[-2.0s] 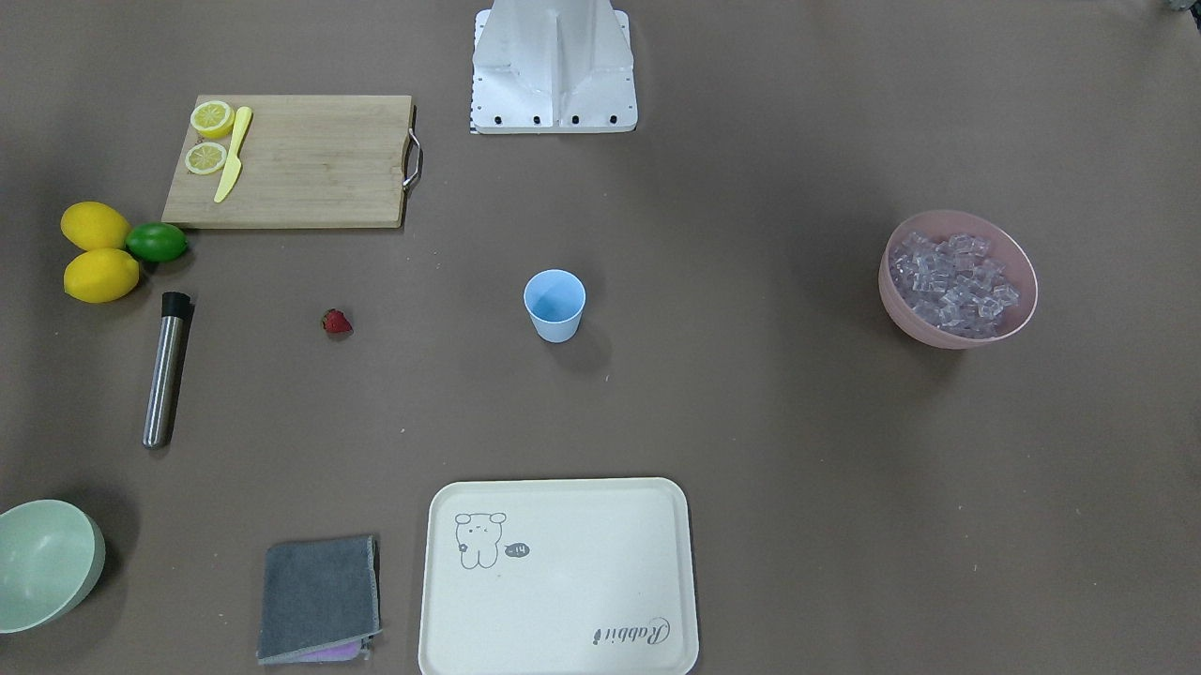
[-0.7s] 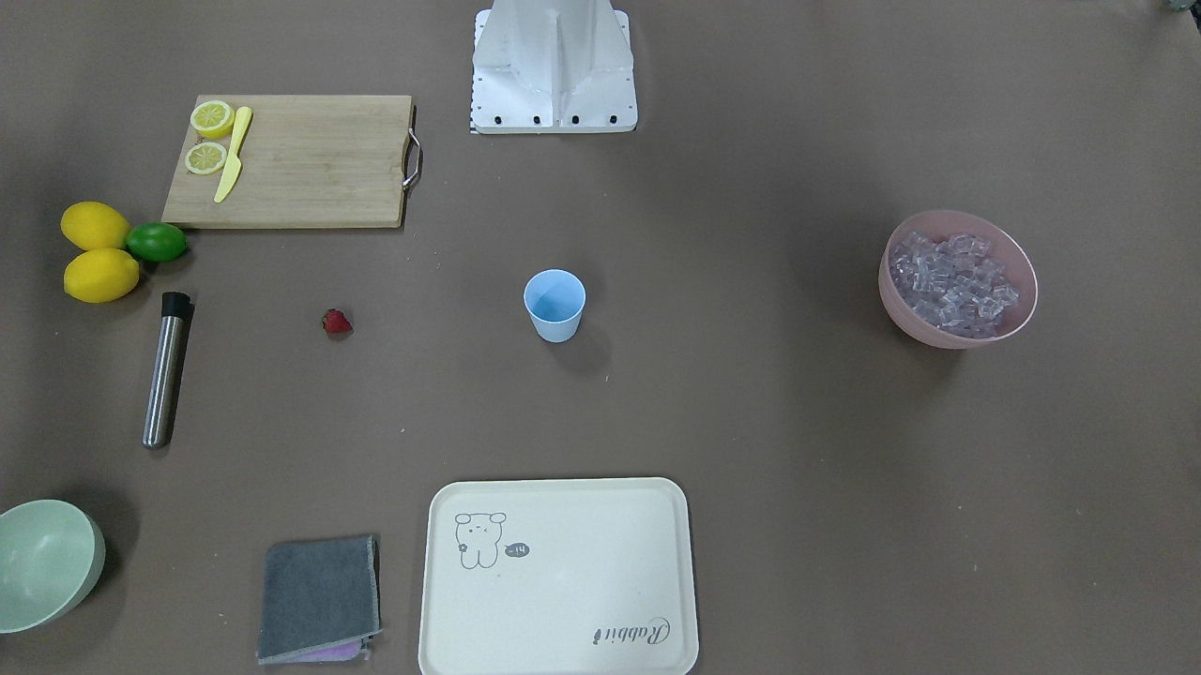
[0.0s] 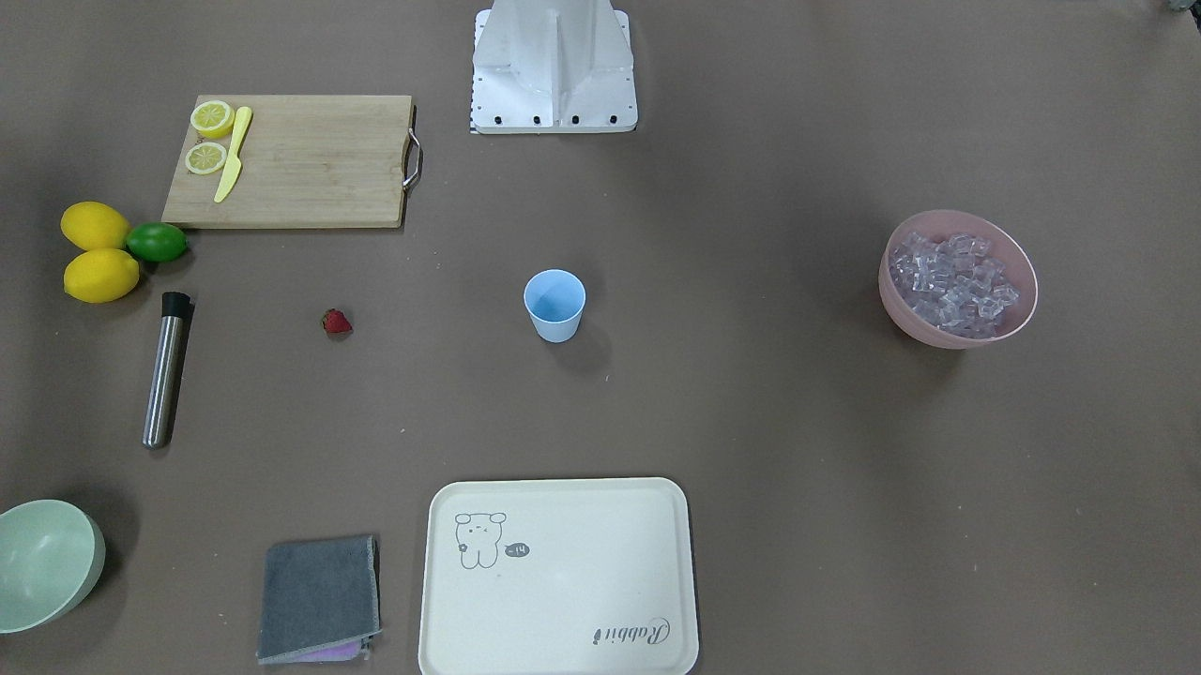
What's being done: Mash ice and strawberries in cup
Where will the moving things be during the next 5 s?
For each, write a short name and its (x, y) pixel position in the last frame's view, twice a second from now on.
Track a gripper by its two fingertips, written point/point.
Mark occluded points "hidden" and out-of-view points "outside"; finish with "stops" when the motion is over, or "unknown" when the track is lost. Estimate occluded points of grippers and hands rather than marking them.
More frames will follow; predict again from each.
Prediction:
clear ice cube: (953, 261) (953, 261) (953, 261) (953, 261) (953, 261) (953, 261) (953, 260) (947, 259) (957, 260) (963, 267) (913, 282)
robot's left gripper: outside outside/(1147, 315) (1085, 304)/(1012, 267) (1021, 285)/(961, 246) (986, 283)/(930, 244) (966, 279)/(914, 240) (960, 278)/(910, 241) (939, 269)/(922, 256) (957, 269)/(944, 258) (981, 274)/(967, 262) (926, 293)/(912, 279)

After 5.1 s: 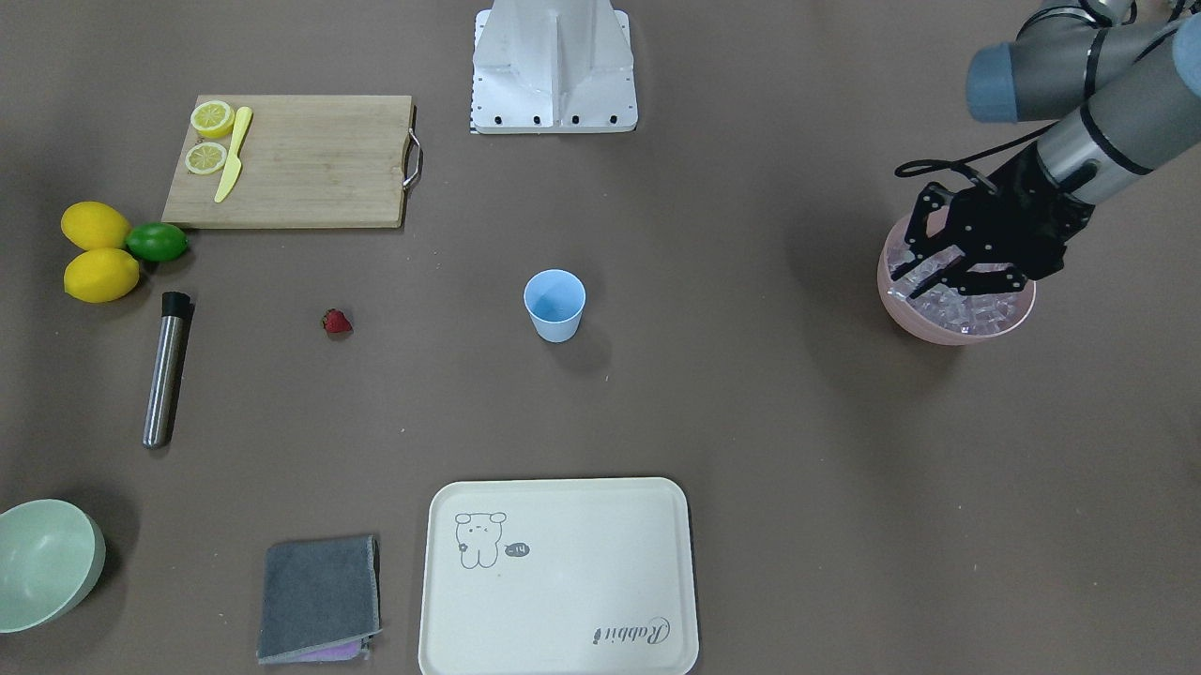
clear ice cube: (908, 283) (753, 260) (656, 260) (581, 263) (557, 268) hidden hidden hidden hidden hidden hidden
robot's left gripper: (914, 293)/(899, 278) (756, 267)/(743, 251) (642, 255)/(629, 240) (581, 271)/(569, 257) (559, 277)/(548, 263) (553, 282)/(540, 267) (571, 297)/(533, 248) (671, 331)/(624, 272) (829, 358)/(783, 295) (948, 355)/(903, 292) (1007, 330)/(963, 272)

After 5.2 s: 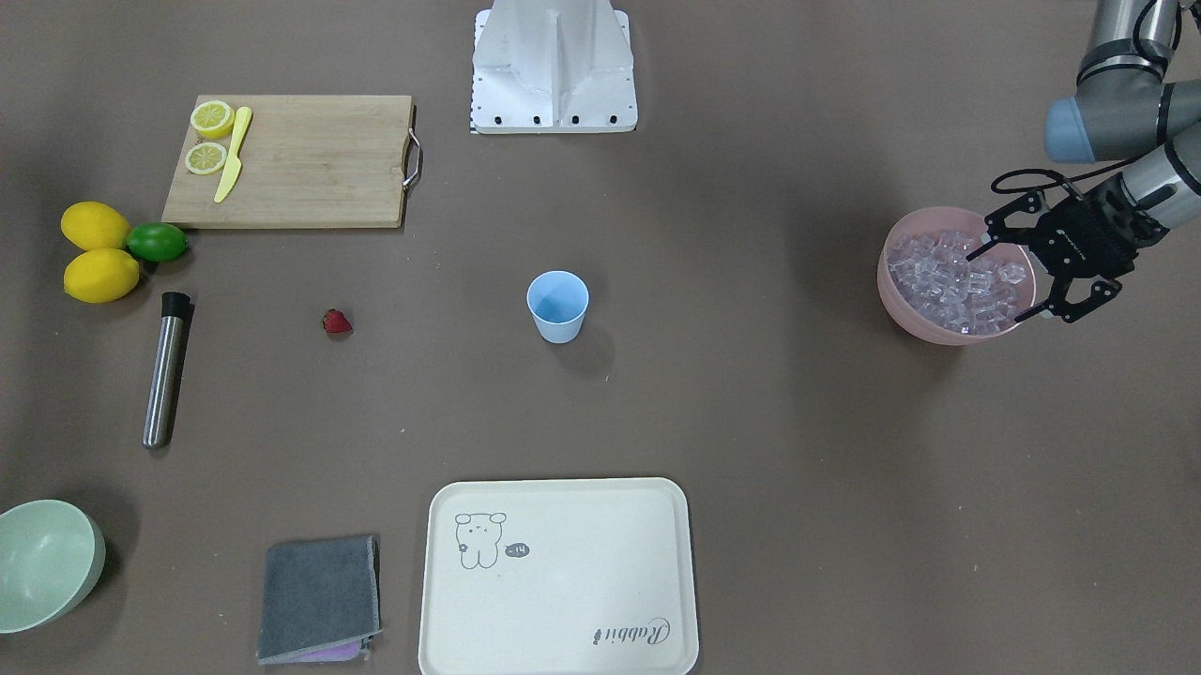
robot's left gripper: (1013, 319)/(969, 262) (987, 304)/(949, 250) (958, 305)/(925, 257) (938, 306)/(908, 261) (928, 297)/(912, 273) (932, 287)/(931, 286) (950, 291)/(934, 268) (969, 302)/(934, 251) (964, 310)/(928, 260) stops

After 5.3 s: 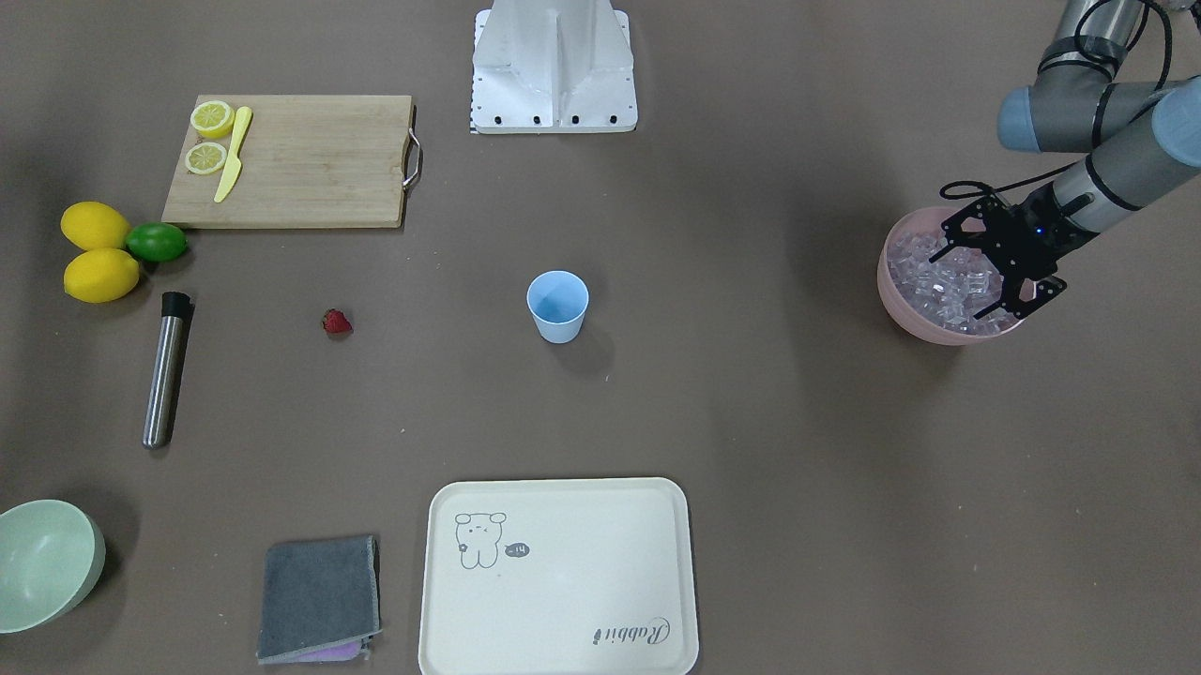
robot's left gripper: (974, 314)/(933, 263) (981, 321)/(937, 270) (982, 321)/(938, 271) (969, 321)/(927, 271) (964, 323)/(924, 277) (951, 315)/(926, 287) (938, 289)/(925, 274) (939, 279)/(939, 279) (950, 302)/(926, 276) (971, 324)/(923, 273) (973, 337)/(924, 288)

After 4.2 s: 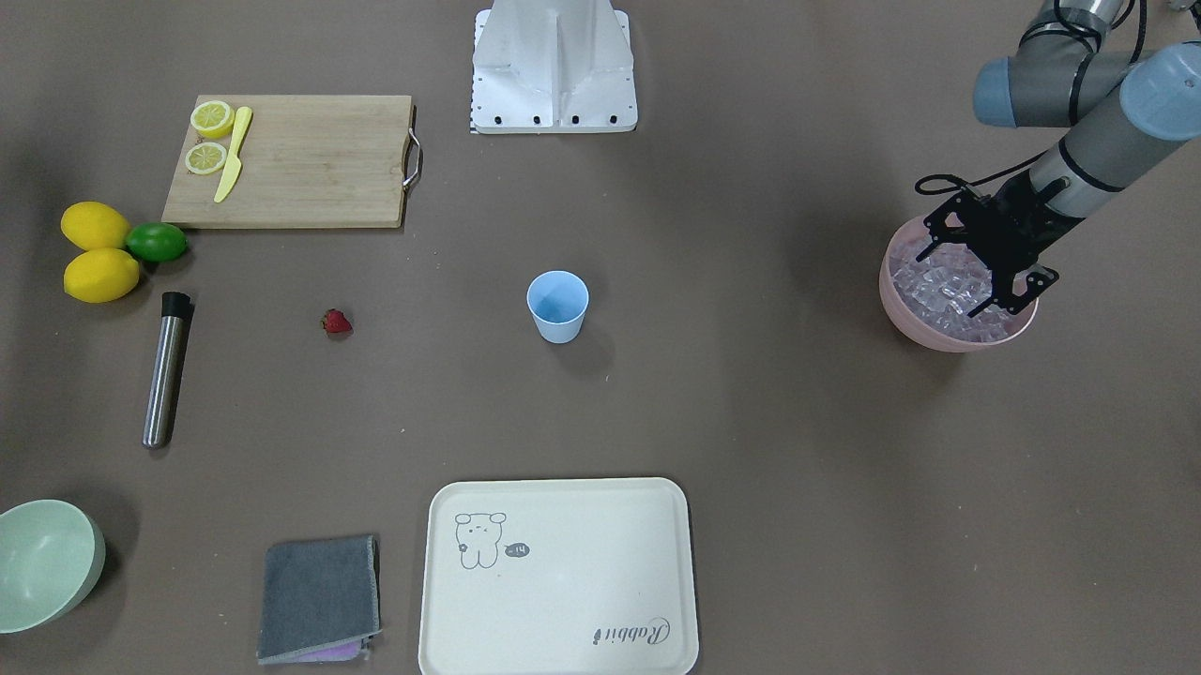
robot's left gripper: (965, 312)/(922, 265) (971, 332)/(923, 283) (970, 336)/(921, 288) (961, 332)/(914, 284) (947, 326)/(923, 302) (941, 308)/(941, 307) (945, 295)/(944, 294) (954, 301)/(938, 284) (976, 324)/(928, 276) stops

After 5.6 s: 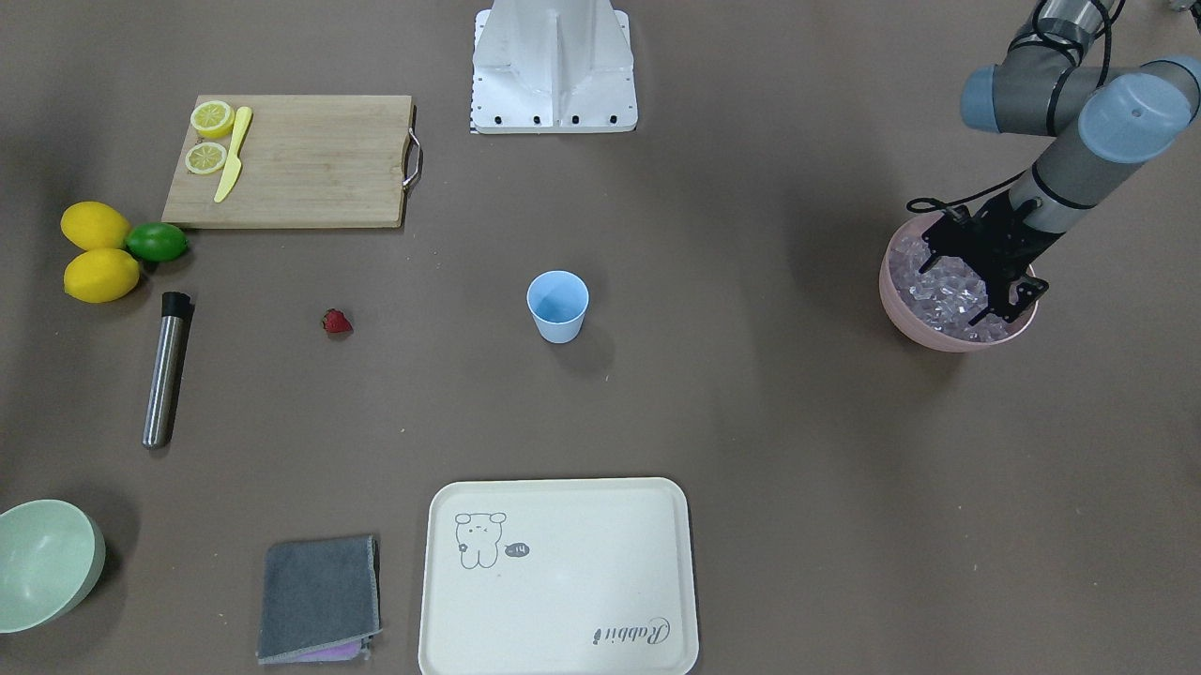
clear ice cube: (951, 287) (948, 287) (940, 288) (930, 291) (921, 293) (862, 299) (759, 308) (660, 315) (627, 312) (595, 309) (562, 306)
robot's left gripper: (971, 321)/(925, 274) (959, 318)/(918, 272) (948, 311)/(922, 281) (950, 294)/(926, 268) (942, 308)/(917, 278) (883, 326)/(855, 292) (761, 331)/(733, 296) (666, 331)/(640, 298) (617, 334)/(594, 301) (572, 317)/(549, 286) (565, 314)/(543, 285)

